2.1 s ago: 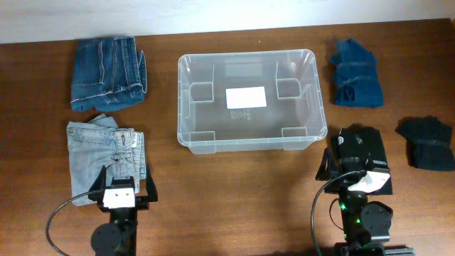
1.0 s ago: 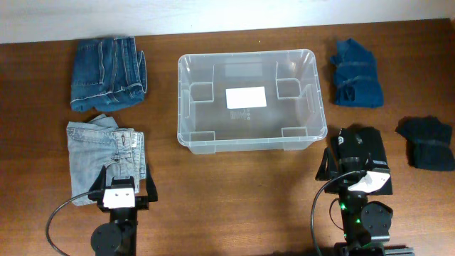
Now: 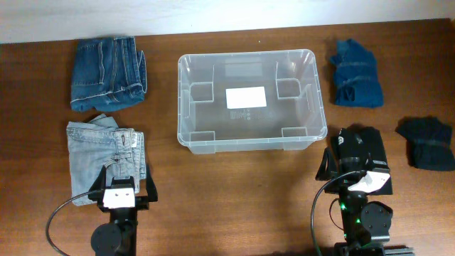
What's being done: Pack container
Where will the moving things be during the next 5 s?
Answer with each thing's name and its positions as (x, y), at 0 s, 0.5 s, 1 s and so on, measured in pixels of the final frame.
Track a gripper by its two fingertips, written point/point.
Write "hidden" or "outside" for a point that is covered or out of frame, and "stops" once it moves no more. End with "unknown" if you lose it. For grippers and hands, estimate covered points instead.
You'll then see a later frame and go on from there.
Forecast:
robot's right gripper: (328, 149)/(362, 153) (329, 148)/(362, 153) (326, 147)/(360, 149) (352, 126)/(397, 131) (394, 74)/(431, 82) (378, 75)/(402, 84) (366, 80)/(389, 88) (355, 79)/(377, 86) (351, 76)/(369, 85) (353, 76)/(367, 86) (358, 80)/(362, 83)

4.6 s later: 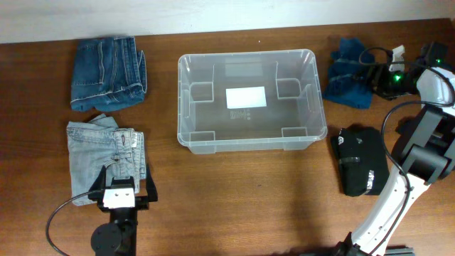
teal-blue taped garment bundle: (350, 75) (352, 75) (355, 68) (326, 53) (265, 59) (227, 84) (216, 100) (216, 99) (216, 106) (216, 108) (219, 109)
robot's right gripper: (354, 77)/(366, 86) (360, 81)/(362, 83) (371, 69)/(371, 69) (356, 43)/(356, 43) (263, 70)/(263, 70) (235, 82)/(235, 82) (221, 96)/(222, 96) (222, 95)/(223, 95) (221, 102)/(223, 102) (214, 105)/(226, 107) (223, 108)/(239, 106)

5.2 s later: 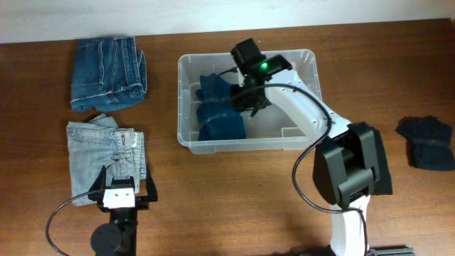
black garment bundle with white logo: (362, 161) (362, 161) (362, 161) (362, 161) (362, 161) (362, 161) (362, 161) (362, 161) (362, 161) (361, 142) (361, 117)
robot's right gripper: (241, 105)/(250, 104) (260, 106)/(260, 106) (244, 118)/(244, 118) (236, 121)/(236, 121) (247, 117)/(253, 117) (309, 80)/(333, 81) (382, 86)/(425, 100) (371, 136)/(408, 154) (349, 163)/(373, 177) (349, 163)/(361, 171) (348, 112)/(357, 120)

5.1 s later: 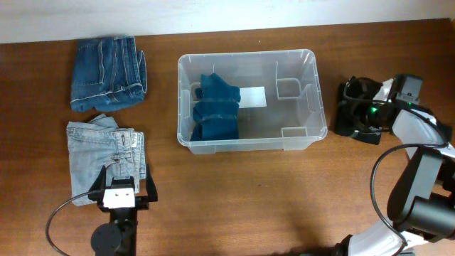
black garment bundle with white logo: (360, 112) (360, 112) (360, 112) (360, 111) (360, 111) (358, 111) (363, 90) (333, 68) (290, 74) (269, 87) (256, 96)
robot's right gripper: (344, 108)/(355, 117) (379, 102)/(395, 115) (366, 106)/(387, 122) (362, 109)/(382, 124) (360, 110)/(376, 122) (367, 115)/(368, 116) (374, 90)/(374, 90) (344, 69)/(345, 69) (276, 73)/(277, 73) (261, 86)/(262, 86) (260, 95)/(261, 95)

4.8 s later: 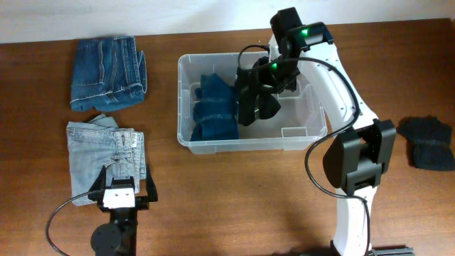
black garment bundle with white logo: (257, 95) (255, 98) (254, 101) (255, 103) (259, 108) stops
robot's right gripper: (260, 90)/(261, 90) (256, 97)/(258, 97) (248, 96)/(263, 99) (252, 99)/(267, 101) (257, 96)/(273, 97) (279, 83)/(279, 83) (281, 95)/(281, 95) (277, 103)/(277, 103) (273, 106)/(274, 105) (287, 72)/(325, 72) (388, 100)/(428, 115)

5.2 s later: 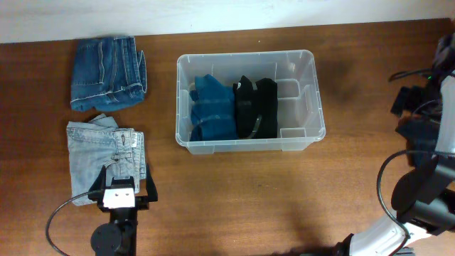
small dark navy garment bundle: (428, 144) (428, 144) hidden hidden hidden (428, 142) (435, 107) (341, 44) (297, 62) (287, 83) (287, 97)
robot's right gripper: (400, 117)/(440, 131) (403, 141)/(441, 146) (407, 152)/(444, 151) (410, 153)/(445, 148) (416, 151)/(441, 150) (420, 152)/(420, 152) (431, 104)/(431, 104) (337, 51)/(337, 51) (288, 67)/(288, 67) (284, 84)/(285, 84) (284, 99)/(285, 99)

